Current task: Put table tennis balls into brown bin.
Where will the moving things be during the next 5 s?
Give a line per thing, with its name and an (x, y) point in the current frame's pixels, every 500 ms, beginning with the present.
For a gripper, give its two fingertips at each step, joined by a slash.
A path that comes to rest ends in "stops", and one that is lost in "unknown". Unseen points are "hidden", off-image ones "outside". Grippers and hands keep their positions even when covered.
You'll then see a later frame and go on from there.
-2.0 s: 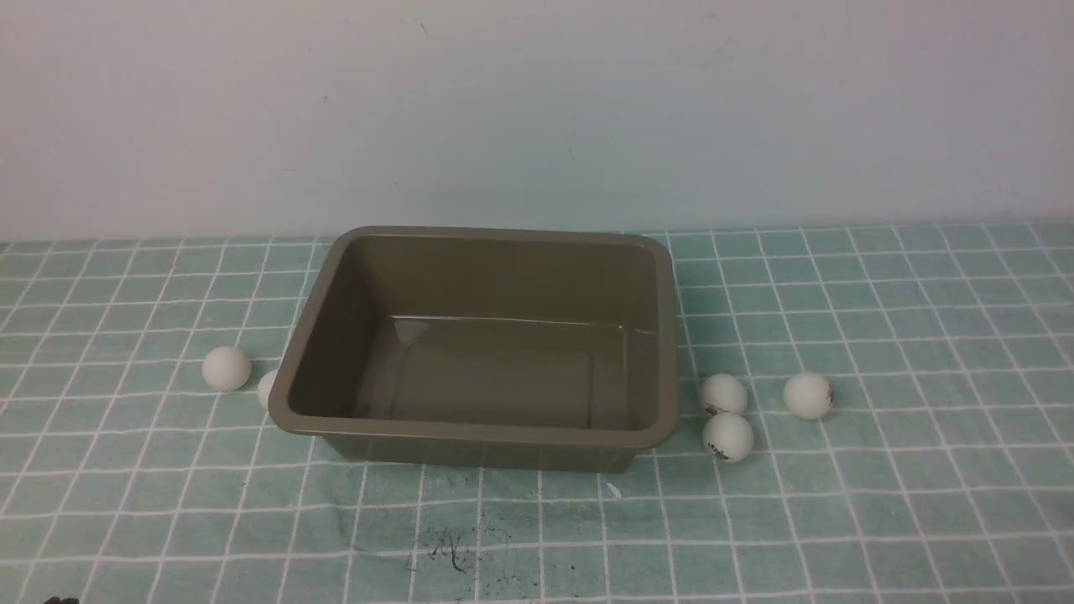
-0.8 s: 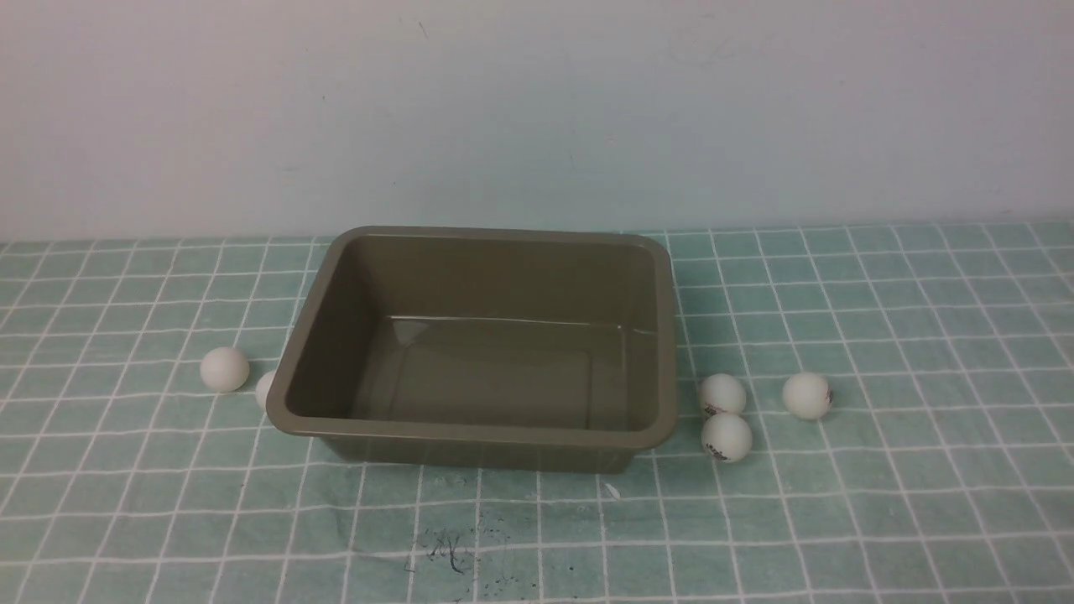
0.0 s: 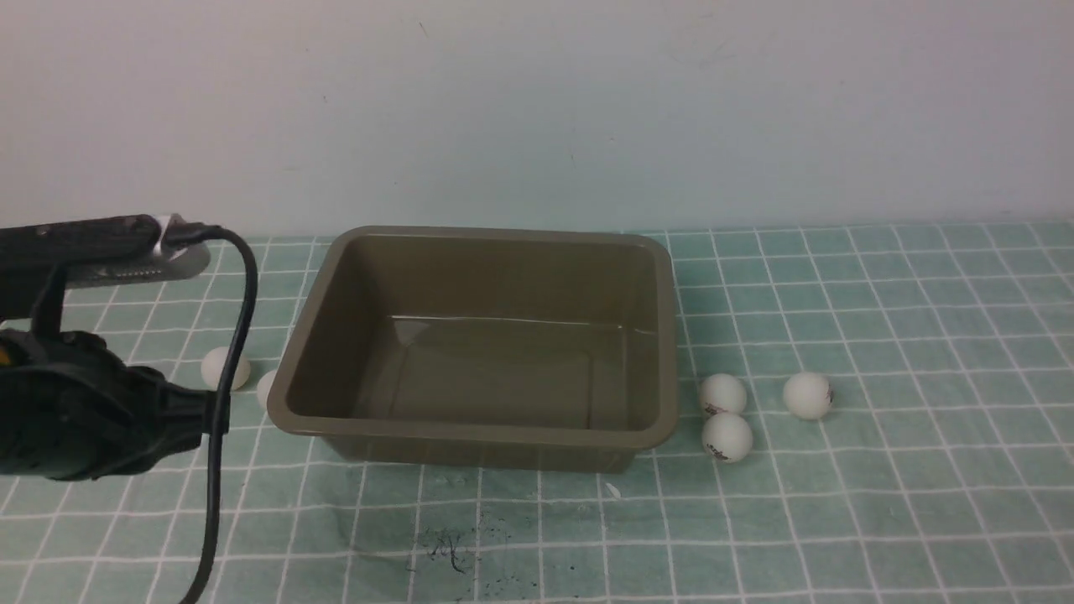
white table tennis ball: (225, 369) (225, 369) (216, 361) (203, 349) hidden (527, 406) (544, 398) (573, 383) (604, 364) (600, 370) (600, 374)
white table tennis ball: (280, 391) (280, 391) (280, 391) (280, 391) (280, 391) (280, 391) (280, 391) (280, 391) hidden (445, 389) (492, 405)
white table tennis ball: (807, 396) (807, 396) (807, 396) (807, 396) (810, 378) (818, 333) (718, 323) (575, 337) (487, 350) (456, 336) (475, 339)
white table tennis ball: (723, 398) (723, 398) (723, 398) (723, 398) (723, 398) (723, 398) (723, 398) (723, 398) (723, 398) (730, 395) (738, 249)
robot's left gripper: (191, 427)/(191, 427) (154, 337)/(160, 336) (187, 368)/(241, 361) (194, 289)/(234, 283) (380, 317)/(429, 324) (223, 292)/(224, 292) (221, 374)/(231, 374) (247, 405)/(298, 400) (253, 255)/(292, 254) (368, 291)/(431, 299) (182, 139)/(182, 139)
robot's right gripper: outside outside (1072, 443)/(1072, 443) (978, 351)/(1009, 356) (810, 357)/(875, 357) (804, 391)/(845, 391) (633, 244)/(674, 237) (684, 176)/(759, 163) (840, 323)/(884, 328) (707, 382)/(765, 383) (733, 245)/(774, 249)

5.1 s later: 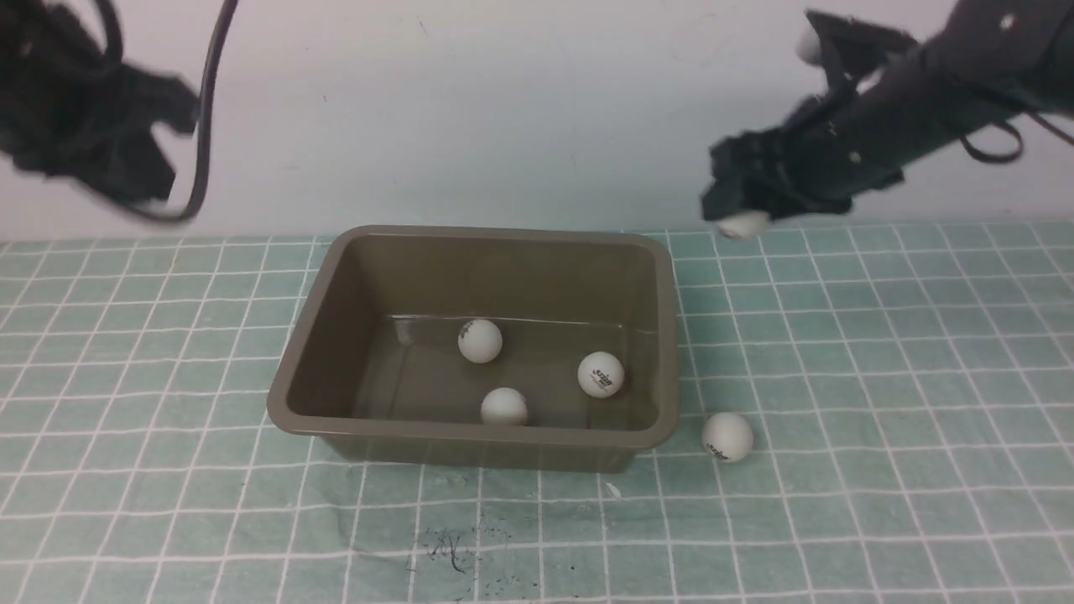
white table tennis ball: (601, 374) (607, 349) (589, 325) (559, 322) (544, 326) stops
white table tennis ball: (503, 409) (510, 426) (524, 433) (542, 433) (543, 431) (542, 429) stops
white table tennis ball: (480, 341) (515, 364) (505, 339) (508, 347) (508, 362) (505, 376) (489, 385) (476, 400) stops
white table tennis ball: (740, 213) (537, 389) (376, 419) (364, 418) (361, 423) stops
white table tennis ball: (727, 438) (727, 438) (727, 438) (757, 386) (645, 372) (551, 362) (533, 369) (521, 380) (515, 382) stops
robot's left gripper: (157, 194)/(157, 194) (197, 407)/(197, 407) (200, 409)/(200, 409) (199, 409)/(199, 409) (215, 404)/(215, 404) (217, 401)/(217, 401) (247, 344)/(247, 344) (180, 393)/(180, 393) (13, 536)/(13, 536) outside outside
robot's right gripper: (702, 206)/(743, 210) (682, 230)/(751, 213) (726, 405)/(782, 400) (731, 396)/(772, 389) (583, 244)/(643, 235) (1053, 16)/(1054, 15) outside outside stops

